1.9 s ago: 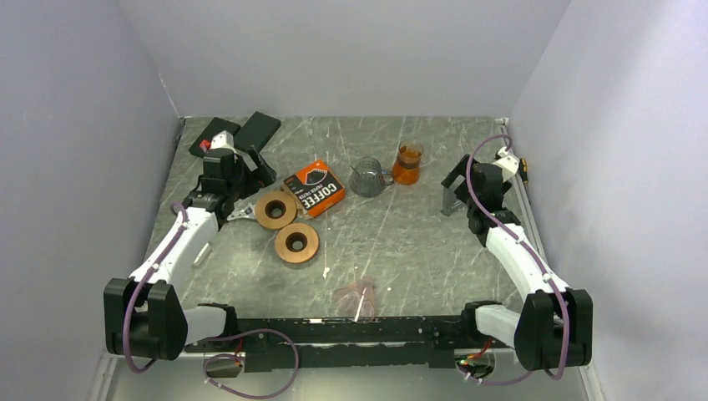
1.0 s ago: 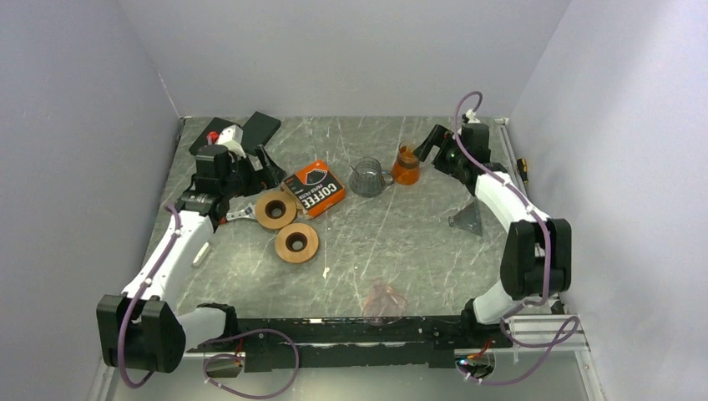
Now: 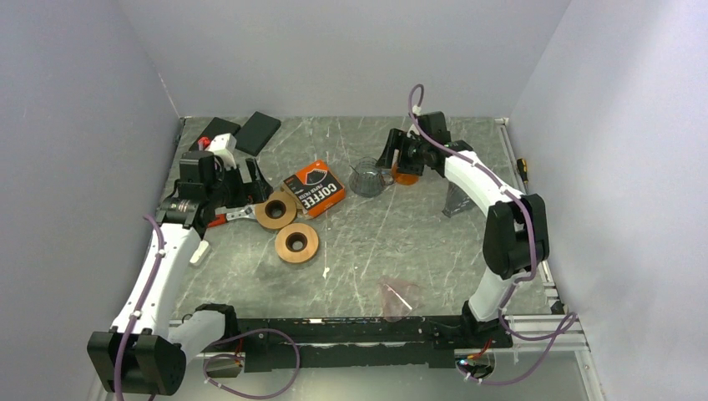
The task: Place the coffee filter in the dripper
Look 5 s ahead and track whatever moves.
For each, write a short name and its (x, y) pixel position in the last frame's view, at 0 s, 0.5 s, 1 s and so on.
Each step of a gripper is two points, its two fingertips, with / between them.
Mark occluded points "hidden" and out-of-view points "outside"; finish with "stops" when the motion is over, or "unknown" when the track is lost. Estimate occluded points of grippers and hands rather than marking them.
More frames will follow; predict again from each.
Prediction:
grey glass server with handle: (368, 178) (368, 178) (368, 178) (366, 181) (364, 188) (367, 201) stops
wooden ring holder: (275, 209) (275, 209) (275, 209) (275, 209) (275, 209) (275, 209) (275, 209) (275, 209) (276, 208) (273, 202) (277, 195)
clear pink cone dripper: (398, 297) (391, 300) (374, 303) (374, 304) (383, 301) (387, 301) (380, 303) (378, 303) (382, 302) stops
robot's left gripper: (242, 193)/(272, 188) (242, 193)/(271, 188) (243, 192)/(271, 187) (244, 192)/(271, 187) (244, 192)/(271, 187) (242, 193)/(268, 187) (241, 210)/(266, 196) (251, 228)/(271, 210) (257, 220)/(272, 208) (259, 217)/(269, 209) (249, 206)/(260, 199)
robot's right gripper: (377, 165)/(397, 170) (368, 155)/(385, 157) (371, 159)/(381, 159) (372, 171)/(378, 171) (374, 186)/(378, 185) (376, 193)/(382, 192) (370, 178)/(391, 174) (372, 181)/(393, 179) (376, 181)/(395, 182) (380, 176)/(398, 179) (378, 175)/(396, 178)

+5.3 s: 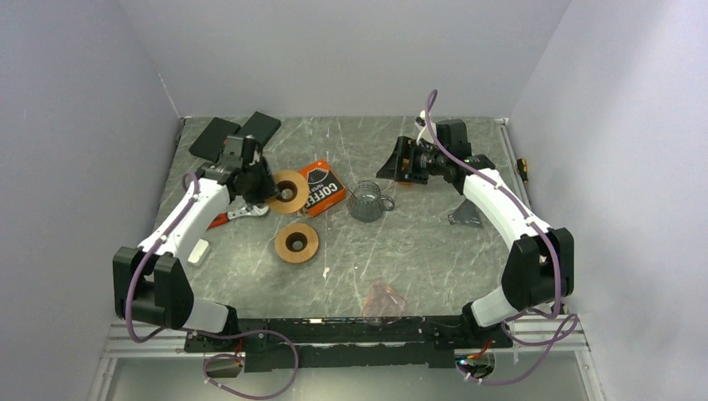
wooden ring holder: (287, 192) (332, 190) (350, 188) (364, 185) stops
robot's left gripper: (268, 199)/(280, 194) (311, 191)/(324, 189) (337, 194)/(350, 194) (345, 188)/(358, 188) (347, 184)/(360, 185) (345, 186)/(358, 186) (343, 184)/(363, 185) (333, 175)/(362, 178) (300, 182)/(331, 183) (285, 215)/(315, 219) (330, 243)/(355, 259)
robot's right gripper: (378, 174)/(395, 178) (378, 177)/(403, 177) (379, 181)/(405, 180) (394, 182)/(416, 187) (396, 181)/(418, 185) (395, 182)/(417, 186) (395, 182)/(417, 186) (396, 180)/(418, 185) (397, 182)/(421, 188) (399, 188)/(423, 194) (403, 192)/(426, 200)

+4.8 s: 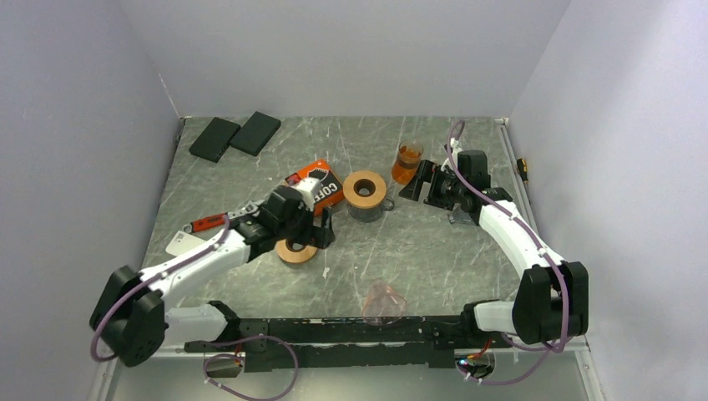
clear pink cone dripper: (384, 301) (384, 301) (390, 311) (388, 314) (387, 314) (386, 311) (386, 302) (388, 274) (393, 213) (384, 177) (368, 171)
robot's left gripper: (307, 230)/(334, 237) (353, 254)/(375, 279) (362, 269)/(380, 299) (369, 264)/(389, 293) (372, 284)/(387, 313) (366, 289)/(374, 305) (375, 282)/(376, 283) (377, 260)/(378, 261) (383, 210)/(384, 211) (366, 171)/(367, 171) (354, 174)/(355, 174)
robot's right gripper: (401, 193)/(424, 200) (404, 193)/(427, 201) (404, 193)/(426, 202) (403, 194)/(425, 203) (402, 196)/(424, 205) (400, 199)/(420, 208) (399, 200)/(420, 210) (404, 191)/(425, 200) (413, 181)/(437, 188) (422, 176)/(448, 184) (422, 179)/(448, 187)

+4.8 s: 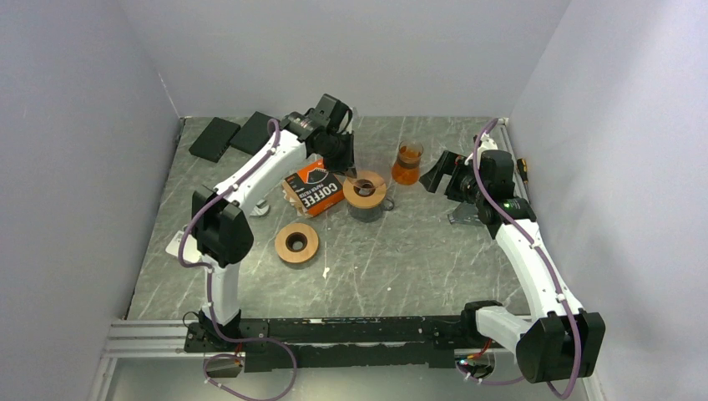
robot's left gripper: (355, 176)/(356, 176) (353, 177)/(354, 177) (352, 178)/(354, 178) (343, 178)/(366, 176) (331, 160)/(355, 159) (337, 176)/(351, 172) (339, 178)/(351, 174) (339, 178)/(351, 174) (340, 178)/(351, 174) (338, 178)/(353, 174) (322, 156)/(347, 154)
robot's right gripper: (422, 178)/(448, 186) (421, 181)/(447, 189) (421, 182)/(447, 189) (421, 181)/(447, 188) (411, 177)/(435, 184) (394, 162)/(410, 169) (386, 162)/(397, 169) (383, 168)/(390, 173) (382, 168)/(389, 171) (382, 168)/(391, 172) (384, 146)/(401, 149)

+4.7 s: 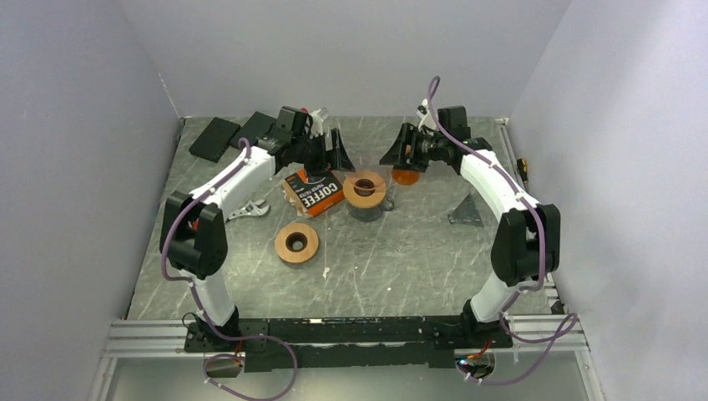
brown paper coffee filter: (302, 195) (302, 195) (302, 195) (302, 195) (302, 195) (302, 195) (302, 195) (302, 195) (302, 195) (298, 195) (286, 194)
robot's left gripper: (333, 174)/(354, 169) (294, 151)/(323, 151) (262, 205)/(293, 198) (262, 206)/(285, 191) (268, 191)/(285, 178) (278, 190)/(283, 182) (282, 192)/(285, 186) (284, 189)/(285, 187) (285, 189)/(285, 189) (280, 190)/(280, 190) (265, 190)/(265, 190)
robot's right gripper: (381, 162)/(394, 167) (391, 149)/(411, 151) (400, 160)/(424, 164) (409, 163)/(433, 167) (418, 167)/(442, 174) (420, 166)/(444, 174) (421, 166)/(445, 174) (422, 166)/(446, 175) (421, 169)/(445, 178) stops

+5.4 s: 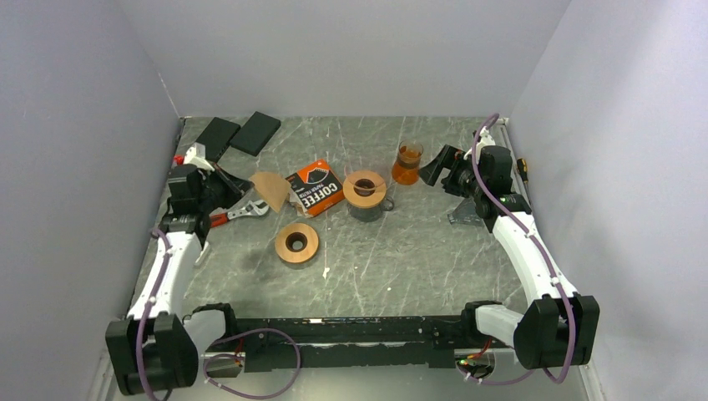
brown paper coffee filter: (271, 189) (277, 175) (299, 179) (329, 202) (339, 208) (341, 203) (342, 197) (360, 177) (379, 156) (384, 158) (379, 162)
robot's left gripper: (251, 183)/(251, 183) (254, 166)/(254, 166) (278, 169)/(278, 169) (310, 191)/(310, 191) (317, 195)/(317, 195) (318, 196)/(318, 196) (313, 170)/(318, 207) (291, 156)/(314, 173) (272, 167)/(301, 165) (283, 149)/(312, 145) (301, 155)/(329, 150)
robot's right gripper: (419, 171)/(443, 179) (418, 171)/(441, 178) (407, 163)/(427, 165) (363, 181)/(376, 167) (346, 203)/(353, 188) (343, 204)/(347, 197) (346, 194)/(346, 194) (361, 167)/(362, 167) (385, 156)/(385, 156) (389, 158)/(389, 158) (382, 162)/(383, 162)

